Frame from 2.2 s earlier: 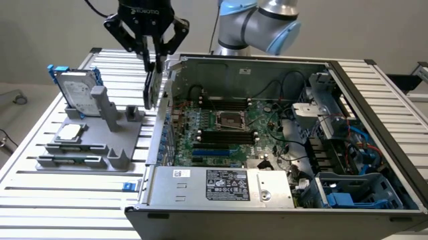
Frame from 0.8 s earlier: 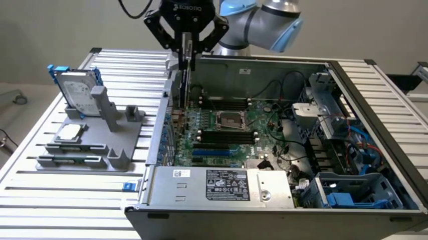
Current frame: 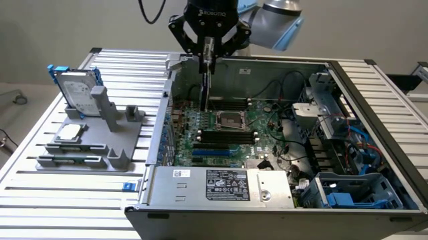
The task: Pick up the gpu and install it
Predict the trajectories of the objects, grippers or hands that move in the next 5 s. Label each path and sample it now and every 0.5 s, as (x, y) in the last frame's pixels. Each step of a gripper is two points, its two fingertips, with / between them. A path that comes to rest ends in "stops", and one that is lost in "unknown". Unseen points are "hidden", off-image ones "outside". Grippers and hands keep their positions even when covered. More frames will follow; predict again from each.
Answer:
graphics card with black cooler: (205, 85) (218, 88) (229, 91) (235, 93) (237, 93) (237, 93) (237, 93) (238, 94) stops
gripper: (211, 71)/(202, 71) (222, 75)/(214, 74) (234, 78)/(225, 78) (241, 80)/(232, 79) (241, 80)/(232, 79) (241, 80)/(232, 79) (241, 80)/(232, 80) (242, 80)/(234, 80) (242, 81)/(234, 81) (241, 83)/(233, 83) (241, 85)/(233, 86)

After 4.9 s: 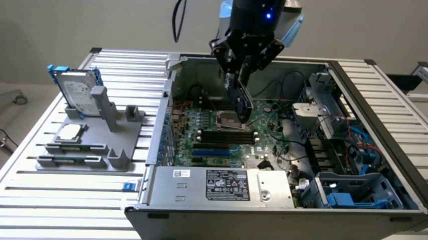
graphics card with black cooler: (238, 97) (238, 98) (237, 99) (236, 100) (234, 100) (233, 101) (232, 102) (231, 103) (230, 103) stops
gripper: (241, 85)/(233, 85) (240, 87)/(233, 88) (239, 89)/(232, 91) (239, 91)/(232, 93) (238, 93)/(232, 95) (237, 94)/(232, 97) (237, 95)/(232, 98) (236, 96)/(232, 100) (235, 97)/(231, 101) stops

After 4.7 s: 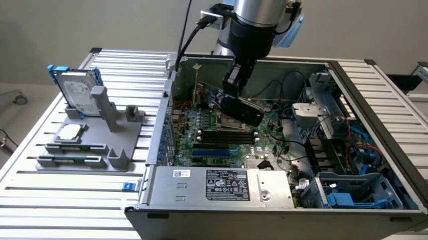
graphics card with black cooler: (229, 104) (228, 105) (227, 107) (227, 108) (227, 110) (227, 112) (227, 115) (225, 116) (226, 118) (226, 121) (224, 123)
gripper: (234, 98)/(231, 103) (233, 100)/(231, 105) (233, 101)/(231, 106) (232, 102)/(232, 107) (232, 103)/(232, 108) (231, 105)/(232, 110) (231, 109)/(232, 115) (230, 110)/(230, 116) (230, 111)/(230, 116) (230, 114)/(230, 120) (229, 117)/(229, 123)

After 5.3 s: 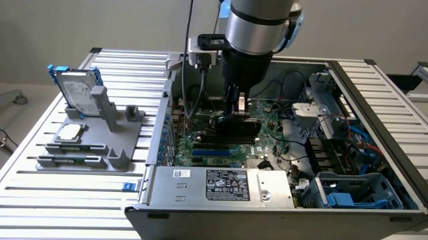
graphics card with black cooler: (223, 124) (219, 126) (217, 127) (215, 129) (213, 130) (213, 131) (212, 133) (212, 134) stops
gripper: (227, 118)/(228, 124) (222, 120)/(223, 126) (221, 121)/(222, 128) (219, 122)/(219, 129) (219, 123)/(219, 129) (218, 124)/(218, 130) (218, 126)/(218, 132) stops

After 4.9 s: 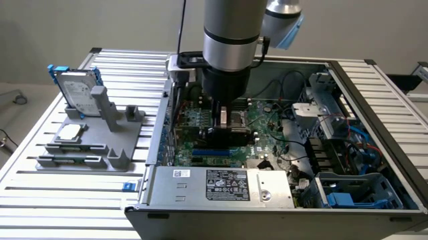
gripper: (217, 129)/(218, 135) (217, 130)/(217, 136) (216, 131)/(217, 137) (216, 132)/(216, 138) (215, 133)/(215, 139) (214, 133)/(214, 140) (214, 135)/(214, 141) (212, 135)/(213, 141) (211, 135)/(211, 141) stops

